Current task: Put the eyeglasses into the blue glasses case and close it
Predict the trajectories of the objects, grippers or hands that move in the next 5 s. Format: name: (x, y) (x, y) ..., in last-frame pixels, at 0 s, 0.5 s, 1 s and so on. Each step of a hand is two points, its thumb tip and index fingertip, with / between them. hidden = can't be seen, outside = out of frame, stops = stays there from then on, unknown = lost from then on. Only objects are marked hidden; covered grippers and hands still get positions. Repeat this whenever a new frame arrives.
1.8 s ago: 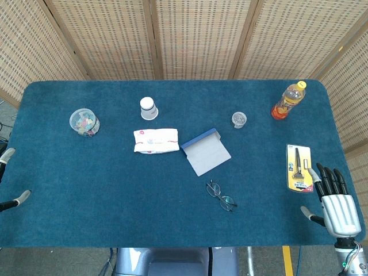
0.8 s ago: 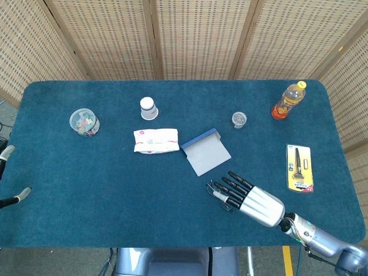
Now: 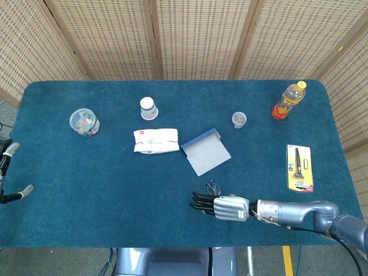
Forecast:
thin-framed eyeglasses: (221, 196) (221, 196) (222, 196) (224, 197) (223, 195) (222, 179) (215, 160) (204, 155) (201, 155) (204, 153) (204, 152)
left robot hand: (33, 186)/(18, 144) (33, 185)/(18, 143) (35, 185)/(21, 143) (35, 185)/(22, 143) (36, 185)/(22, 143) (36, 186)/(23, 144) (34, 184)/(21, 143) (32, 183)/(18, 141) (30, 182)/(15, 140) (28, 181)/(13, 139) (27, 181)/(12, 139)
right robot hand: (213, 206)/(204, 212) (218, 202)/(209, 207) (219, 201)/(213, 205) (220, 202)/(214, 205) (219, 200)/(214, 203) (216, 180)/(210, 179) (209, 158)/(205, 154) (199, 153)/(195, 147) (196, 154)/(192, 148) (199, 152)/(195, 146) (197, 147)/(191, 137)

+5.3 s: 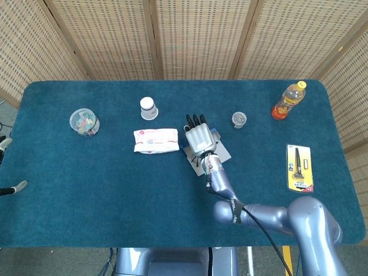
left robot hand: (27, 181)/(11, 139) (31, 183)/(19, 141) (34, 184)/(22, 142) (35, 183)/(22, 141) (35, 183)/(22, 141) (35, 183)/(22, 141) (35, 183)/(22, 142) (36, 184)/(25, 143) stops
right robot hand: (194, 144)/(186, 129) (200, 160)/(191, 151) (199, 173)/(189, 168) (197, 172)/(188, 169) (201, 166)/(193, 163) (205, 162)/(195, 158) (204, 160)/(194, 155) (207, 160)/(196, 146) (206, 164)/(194, 153) (209, 165)/(200, 154) (210, 165)/(202, 154)

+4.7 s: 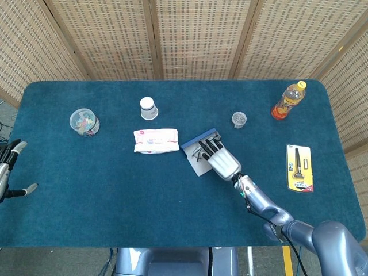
thin-framed eyeglasses: (207, 147) (207, 147) (207, 147) (205, 145) (204, 144) (204, 144) (205, 146) (208, 151) (212, 158) hidden hidden
blue folding glasses case: (206, 152) (206, 152) (206, 152) (204, 147) (202, 143) (202, 143) (203, 145) (207, 151) (212, 159) (214, 162) (214, 162)
right robot hand: (210, 165)/(202, 154) (210, 166)/(202, 155) (210, 165)/(201, 153) (209, 161)/(201, 149) (209, 157)/(201, 145) (209, 156)/(202, 144) (210, 157)/(203, 145) (214, 160)/(207, 148) (217, 166)/(212, 154) (216, 166)/(209, 155) (213, 163)/(204, 150)

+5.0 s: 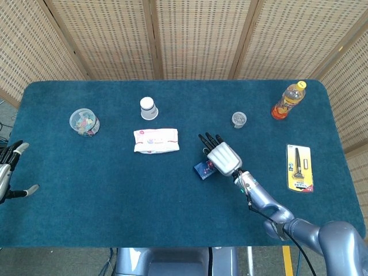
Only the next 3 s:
right robot hand: (213, 163)/(204, 150) (213, 163)/(199, 142) (219, 165)/(198, 138) (222, 170)/(200, 149) (216, 169)/(198, 155) (215, 168)/(200, 155) (216, 169)/(195, 149)

